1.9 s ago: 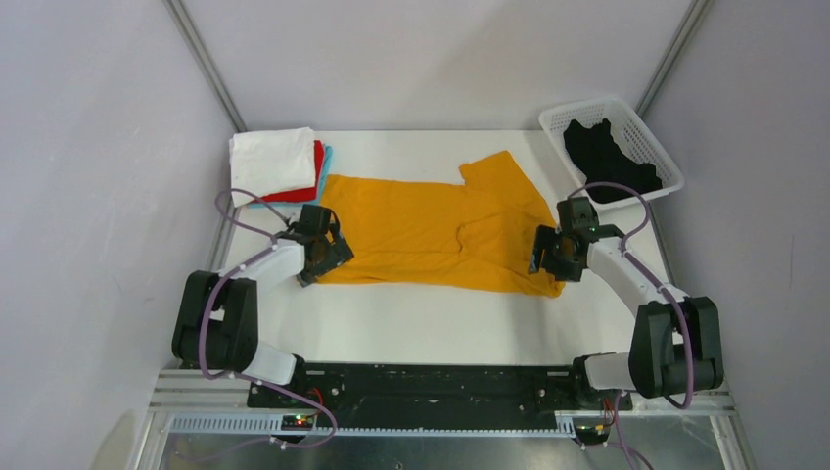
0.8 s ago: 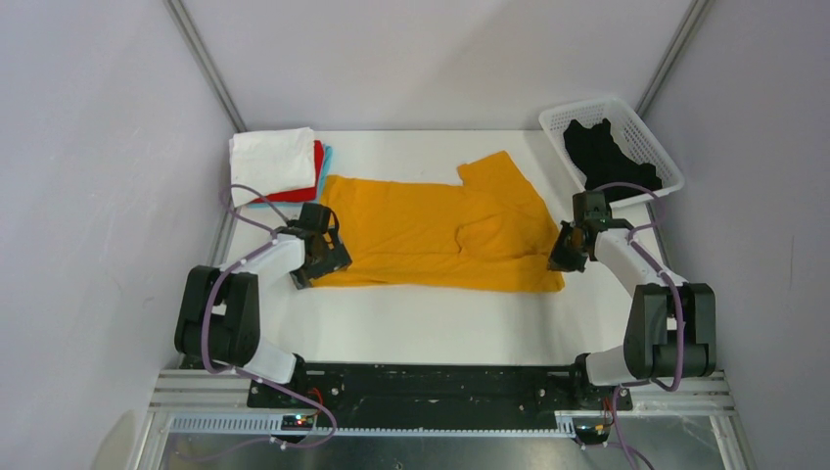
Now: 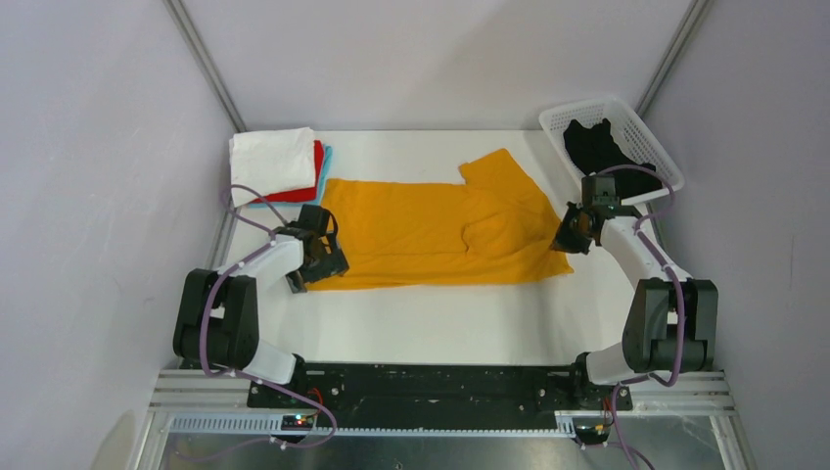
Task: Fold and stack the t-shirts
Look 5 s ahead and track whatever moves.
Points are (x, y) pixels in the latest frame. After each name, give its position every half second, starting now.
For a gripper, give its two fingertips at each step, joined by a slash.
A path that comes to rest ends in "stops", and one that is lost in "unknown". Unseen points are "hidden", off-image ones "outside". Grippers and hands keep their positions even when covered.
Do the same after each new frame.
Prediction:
orange t-shirt: (442, 229) (444, 227) (445, 227) (445, 227) (445, 234) (449, 270) (450, 284) stops
robot's left gripper: (306, 289)/(339, 274) (304, 289)/(337, 275) (305, 287)/(338, 272) (325, 254)/(358, 240) (336, 269)/(367, 256) (332, 302)/(364, 287) (328, 312)/(360, 296) (315, 224)/(346, 206) (322, 223)/(347, 210) (330, 226)/(351, 213) (343, 225)/(344, 224)
robot's right gripper: (554, 247)/(554, 247) (562, 247)/(562, 247) (554, 241)/(577, 252) (509, 226)/(543, 235) (494, 253)/(524, 264) (504, 302)/(535, 316) (511, 306)/(543, 320) (515, 204)/(545, 219) (511, 195)/(539, 209) (507, 198)/(533, 212) (504, 200)/(530, 215)

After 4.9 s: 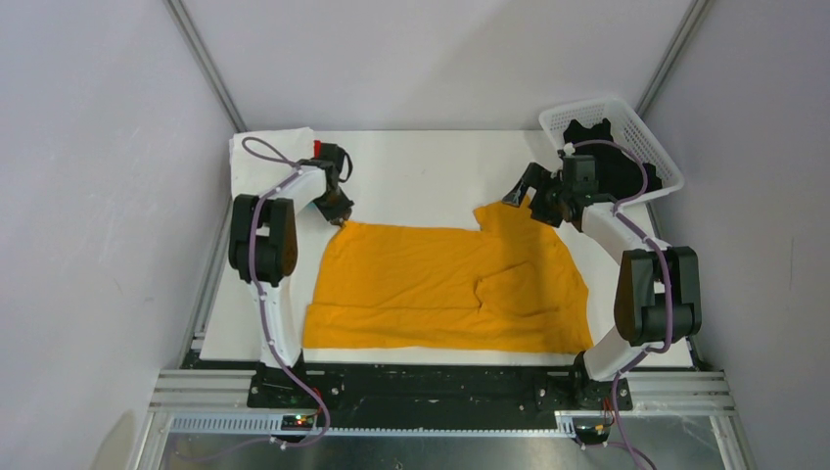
orange t-shirt: (450, 284) (450, 284) (450, 284) (450, 285) (450, 286) (449, 292) (448, 302) stops
robot's left gripper: (342, 225)/(345, 223) (343, 231)/(343, 231) (343, 230)/(343, 230) (340, 232)/(340, 232) (337, 229)/(337, 229) (336, 245)/(336, 245) (323, 269)/(323, 269) (322, 264)/(322, 264) (318, 282)/(318, 282) (296, 291)/(328, 271) (339, 276)/(372, 261)
robot's right gripper: (504, 200)/(530, 215) (498, 178)/(529, 186) (502, 189)/(532, 194) (515, 202)/(525, 204) (519, 199)/(519, 199) (526, 224)/(526, 224) (539, 250)/(539, 250) (541, 260)/(541, 260) (543, 281)/(544, 281) (523, 325)/(560, 337) (498, 292)/(534, 303)

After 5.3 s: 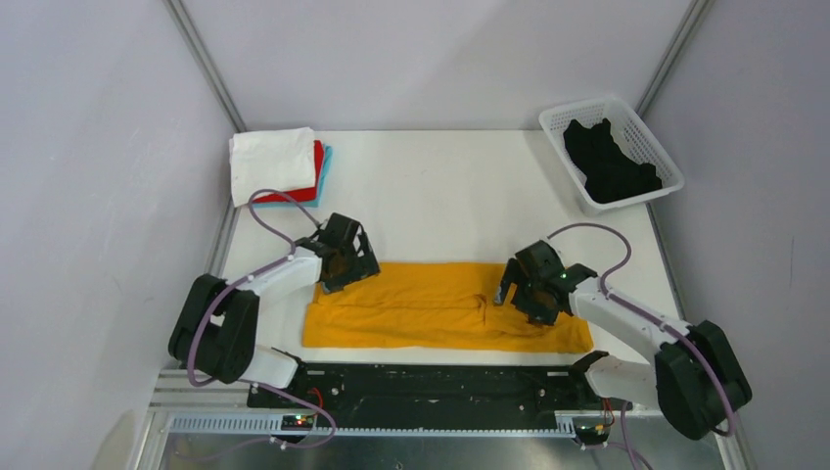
orange t-shirt: (447, 306) (437, 270) (438, 243) (441, 252) (441, 253) (441, 253) (441, 253) (440, 256) (437, 261) (440, 256) (440, 241)
robot's left gripper: (343, 288)/(375, 274) (352, 286)/(384, 272) (404, 306)/(436, 294) (425, 327)/(458, 318) (426, 302)/(460, 301) (375, 335)/(406, 336) (391, 346)/(403, 346) (398, 347)/(398, 347) (392, 354)/(392, 354) (401, 347)/(401, 347) (404, 281)/(404, 281)
robot's right gripper: (496, 303)/(529, 317) (481, 223)/(504, 244) (434, 168)/(458, 182) (435, 146)/(455, 159) (451, 131)/(482, 131) (470, 295)/(503, 296) (479, 343)/(503, 343) (476, 360)/(489, 362) (483, 367)/(483, 367) (479, 373)/(479, 373) (476, 304)/(476, 304)

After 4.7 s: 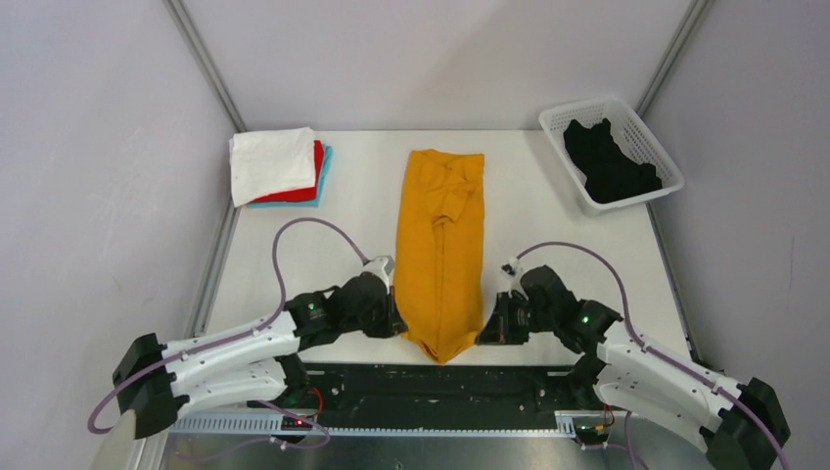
orange t-shirt: (441, 252) (439, 234) (439, 225) (441, 223) (441, 223) (441, 223) (441, 225) (441, 240) (441, 256) (441, 273) (438, 287)
robot's left gripper: (405, 326)/(405, 326) (401, 253)/(401, 253) (405, 227)/(405, 227) (400, 226)/(414, 222) (377, 210)/(407, 199) (371, 287)/(397, 278) (390, 279)/(398, 276) (396, 280)/(396, 280) (392, 303)/(392, 303) (386, 311)/(386, 311) (380, 294)/(380, 294)
robot's right gripper: (477, 341)/(477, 341) (478, 271)/(478, 271) (481, 239)/(481, 239) (482, 228)/(485, 230) (473, 211)/(498, 222) (471, 292)/(500, 301) (478, 294)/(492, 301) (474, 296)/(474, 296) (482, 321)/(482, 321) (483, 353)/(483, 353) (485, 316)/(485, 316)

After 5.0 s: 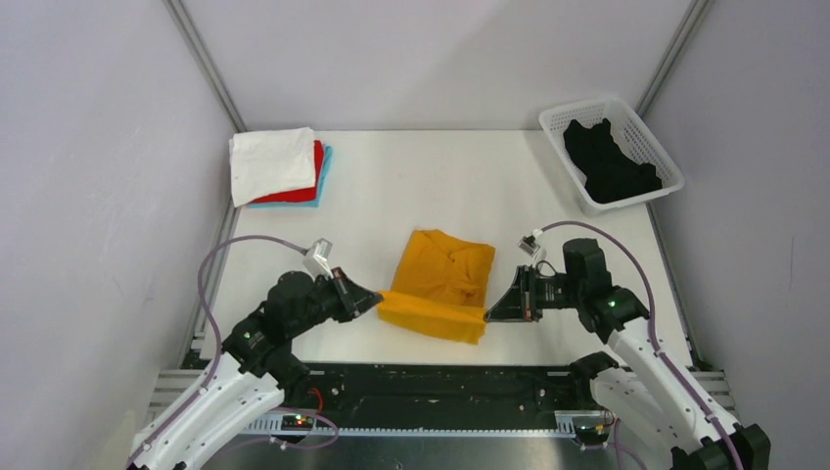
orange t-shirt: (438, 287) (438, 281) (438, 276) (438, 271) (438, 270) (437, 269) (438, 267) (447, 262) (447, 262) (453, 263) (442, 254)
robot's left gripper: (381, 296)/(381, 296) (387, 258)/(387, 258) (395, 235)/(395, 235) (404, 223)/(404, 223) (392, 221)/(421, 210) (413, 225)/(443, 218) (412, 235)/(441, 228) (401, 233)/(433, 225) (387, 260)/(420, 253) (407, 256)/(428, 253) (426, 250)/(426, 250)
robot's right gripper: (485, 318)/(485, 318) (494, 291)/(494, 291) (498, 274)/(498, 274) (499, 261)/(499, 261) (498, 237)/(507, 251) (468, 238)/(488, 249) (462, 232)/(482, 247) (472, 218)/(497, 229) (489, 253)/(517, 261) (512, 261)/(543, 268) (520, 265)/(553, 271)

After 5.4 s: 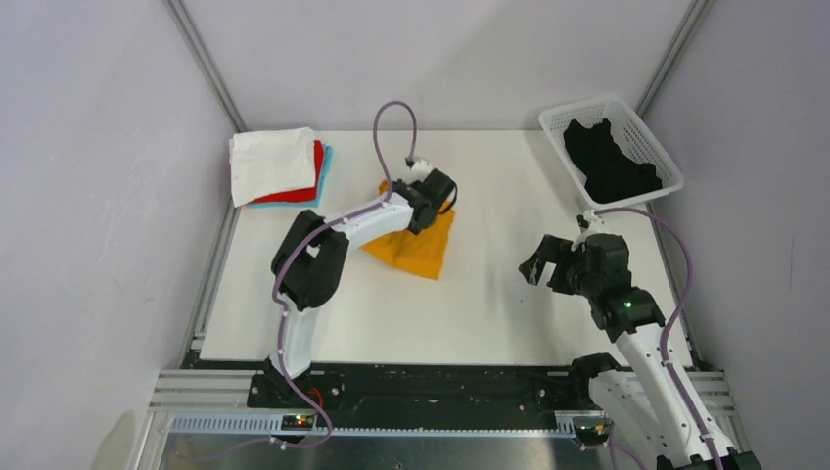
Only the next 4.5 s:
orange t-shirt: (410, 231) (355, 178) (322, 146) (308, 122) (295, 137) (284, 150) (278, 149) stops
robot's left gripper: (385, 211)/(385, 211) (333, 155)/(333, 155) (310, 124)/(310, 124) (298, 95)/(298, 95) (284, 118)/(284, 118) (253, 134)/(253, 134) (251, 136)/(251, 136) (217, 130)/(250, 127) (252, 126)/(288, 117) (327, 186)/(368, 183)
robot's right gripper: (522, 267)/(555, 274) (527, 266)/(559, 276) (530, 267)/(562, 278) (532, 267)/(565, 279) (537, 266)/(571, 279) (543, 266)/(577, 279) (543, 267)/(577, 282) (542, 268)/(576, 283) (540, 265)/(573, 279) (540, 263)/(573, 277)

